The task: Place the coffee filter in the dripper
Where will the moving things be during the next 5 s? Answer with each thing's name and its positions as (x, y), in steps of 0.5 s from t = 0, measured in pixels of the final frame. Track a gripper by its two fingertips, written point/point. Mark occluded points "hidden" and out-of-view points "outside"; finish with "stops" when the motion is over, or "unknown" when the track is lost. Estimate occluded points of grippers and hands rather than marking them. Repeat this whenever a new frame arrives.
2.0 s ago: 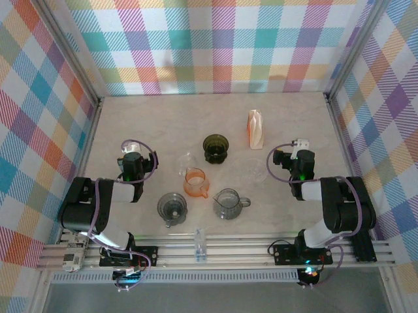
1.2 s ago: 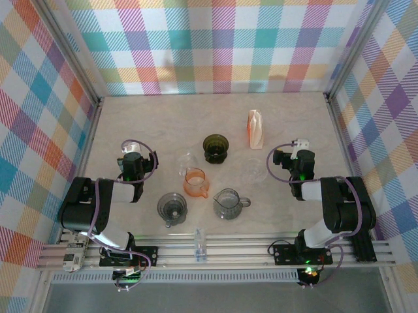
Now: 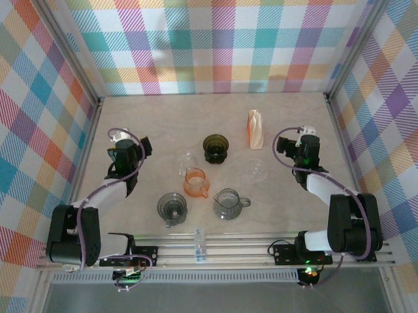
grey glass dripper: (172, 209) (172, 209) (172, 209) (172, 209) (172, 209) (172, 208) (172, 207) (172, 206) (173, 202) (179, 193) (187, 190)
grey glass pitcher: (229, 204) (229, 204) (229, 204) (229, 204) (228, 205) (223, 208) (223, 208) (223, 208) (223, 208) (222, 207) (214, 206)
robot's left gripper: (119, 146)/(141, 139) (122, 142)/(137, 125) (150, 171)/(163, 163) (144, 197)/(157, 188) (147, 202)/(158, 194) (149, 207)/(158, 201) (154, 214)/(162, 210) (160, 209)/(161, 209) (162, 201)/(163, 200) (168, 193)/(169, 192) (171, 191)/(172, 191)
robot's right gripper: (284, 138)/(307, 142) (287, 136)/(306, 148) (258, 151)/(277, 158) (228, 181)/(246, 179) (218, 197)/(236, 192) (209, 197)/(227, 193) (220, 185)/(241, 181) (246, 192)/(270, 191) (254, 204)/(277, 203) (242, 207)/(263, 206) (228, 200)/(249, 200)

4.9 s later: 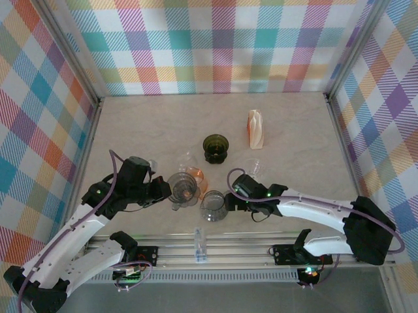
grey glass dripper: (183, 190) (203, 192) (212, 194) stops
robot's left gripper: (170, 192)/(171, 191) (190, 192)/(190, 191) (198, 192)/(199, 192) (195, 192)/(203, 192) (173, 177)/(196, 175) (156, 177)/(178, 174) (156, 179)/(177, 177) (155, 182)/(178, 180) stops
robot's right gripper: (229, 202)/(250, 201) (241, 195)/(263, 195) (253, 198)/(277, 199) (253, 198)/(277, 200) (251, 186)/(273, 187) (258, 134)/(269, 136) (250, 124)/(258, 125) (248, 121)/(254, 123) (249, 120)/(254, 121) (252, 121)/(252, 121) (252, 116)/(252, 116)

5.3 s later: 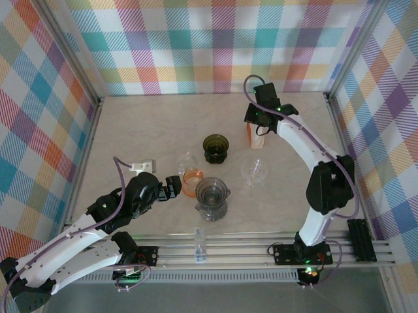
white paper coffee filter: (257, 127) (250, 132) (235, 172) (223, 187) (218, 188) (212, 189) stops
robot's left gripper: (152, 182)/(176, 178) (151, 184)/(174, 180) (152, 190)/(175, 186) (157, 191)/(180, 187) (157, 191)/(180, 187) (158, 191)/(180, 187) (160, 191)/(182, 187) (174, 184)/(193, 182) (192, 188)/(200, 189) stops
robot's right gripper: (253, 115)/(253, 115) (251, 126)/(251, 126) (237, 174)/(237, 174) (222, 181)/(222, 180) (208, 185)/(209, 185) (206, 189)/(207, 189) (202, 193)/(210, 189) (209, 187)/(225, 178) (221, 185)/(238, 178) (225, 185)/(230, 183) (218, 189)/(235, 182)

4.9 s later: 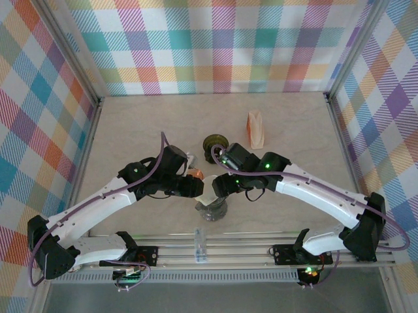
robot's right gripper: (218, 188)/(235, 181) (221, 196)/(238, 188) (212, 191)/(232, 183) (212, 195)/(231, 187) (212, 195)/(231, 187) (212, 195)/(231, 188) (212, 195)/(231, 188) (211, 195)/(230, 188) (211, 195)/(231, 187) (213, 187)/(233, 180) (216, 188)/(237, 181)

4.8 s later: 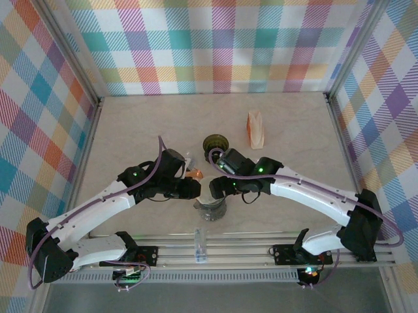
grey glass dripper: (210, 194) (210, 194) (210, 194) (210, 194) (210, 194) (210, 194) (210, 194) (210, 194) (210, 194) (208, 192) (197, 186)
grey glass pitcher: (213, 205) (213, 205) (213, 205) (213, 205) (213, 205) (213, 205) (213, 205) (213, 205) (213, 205) (210, 204) (200, 198)
orange glass pitcher: (193, 183) (193, 183) (193, 183) (193, 183) (193, 183) (194, 183) (195, 185) (188, 189) (178, 196) (170, 200) (166, 203)
white paper coffee filter: (210, 190) (210, 190) (210, 190) (210, 190) (210, 190) (210, 190) (210, 190) (210, 190) (210, 190) (207, 188) (196, 182)
robot's left gripper: (195, 191)/(200, 191) (191, 187)/(202, 188) (169, 176)/(188, 175) (166, 183)/(182, 179) (179, 181)/(191, 177) (182, 182)/(187, 180) (182, 182)/(183, 181) (172, 188)/(173, 188) (160, 196)/(160, 196) (154, 199)/(155, 199) (150, 202)/(151, 202)
robot's right gripper: (215, 190)/(236, 183) (217, 181)/(239, 174) (237, 184)/(259, 178) (243, 204)/(263, 200) (244, 210)/(263, 206) (245, 211)/(264, 207) (244, 213)/(263, 209) (237, 218)/(254, 213) (228, 220)/(238, 214) (221, 217)/(227, 213) (207, 208)/(214, 204)

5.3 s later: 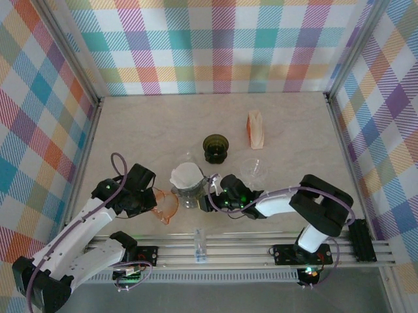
grey glass dripper: (187, 181) (171, 169) (158, 160) (155, 157) stops
grey glass pitcher: (192, 193) (177, 182) (166, 173) stops
orange glass pitcher: (164, 205) (162, 210) (161, 211) (164, 209) (179, 202) (200, 198) (205, 203) stops
white paper coffee filter: (186, 176) (170, 165) (157, 155) (154, 153) stops
robot's left gripper: (148, 205)/(148, 204) (145, 211)/(146, 211) (145, 212)/(145, 212) (147, 210)/(148, 210) (162, 200)/(162, 200) (189, 190)/(190, 190) (194, 196)/(196, 196) (190, 188)/(205, 190) (174, 188)/(198, 190) (167, 189)/(189, 190) (164, 192)/(188, 192)
robot's right gripper: (198, 202)/(205, 198) (183, 191)/(190, 187) (170, 181)/(178, 178) (178, 187)/(188, 183) (201, 188)/(214, 187) (238, 193)/(254, 193) (245, 199)/(262, 199) (244, 197)/(262, 197) (250, 173)/(266, 176) (262, 168)/(273, 172) (262, 167)/(262, 167)

